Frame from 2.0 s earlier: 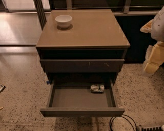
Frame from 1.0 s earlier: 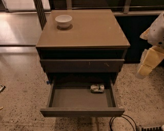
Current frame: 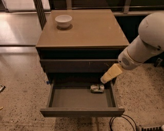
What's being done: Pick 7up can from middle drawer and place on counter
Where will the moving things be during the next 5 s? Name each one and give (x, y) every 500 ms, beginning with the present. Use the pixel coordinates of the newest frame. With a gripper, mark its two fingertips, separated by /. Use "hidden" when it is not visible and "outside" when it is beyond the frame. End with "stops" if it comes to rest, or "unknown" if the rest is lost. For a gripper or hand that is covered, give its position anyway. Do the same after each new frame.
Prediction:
robot gripper with yellow fingers: (102, 81)/(116, 63) (95, 82)/(110, 68) (87, 83)/(104, 73) (86, 83)/(104, 75) (85, 85)/(105, 79) (83, 87)/(106, 84) (84, 88)/(107, 87) (86, 89)/(108, 88) (86, 89)/(107, 89) (87, 89)/(108, 89) (87, 89)/(108, 90)

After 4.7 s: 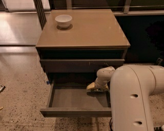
7up can: (97, 89) (97, 89) (97, 89) (97, 89) (97, 89) (97, 88) (99, 86) (101, 84) (103, 80) (104, 73) (104, 61)
robot gripper with yellow fingers: (87, 90)/(109, 90) (87, 89)/(108, 90) (86, 89)/(107, 89) (87, 89)/(105, 89) (88, 89)/(105, 89) (89, 89)/(106, 89) (90, 87)/(108, 87) (92, 85)/(110, 83) (94, 82)/(112, 78) (95, 76)/(114, 71) (95, 64)/(115, 58)

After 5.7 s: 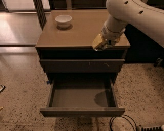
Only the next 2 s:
7up can: (105, 45) (99, 42) (93, 40) (89, 39) (89, 39)
robot gripper with yellow fingers: (95, 49)/(117, 42) (89, 45)/(110, 42) (83, 42)/(104, 41) (79, 40)/(100, 40) (79, 40)/(99, 40)

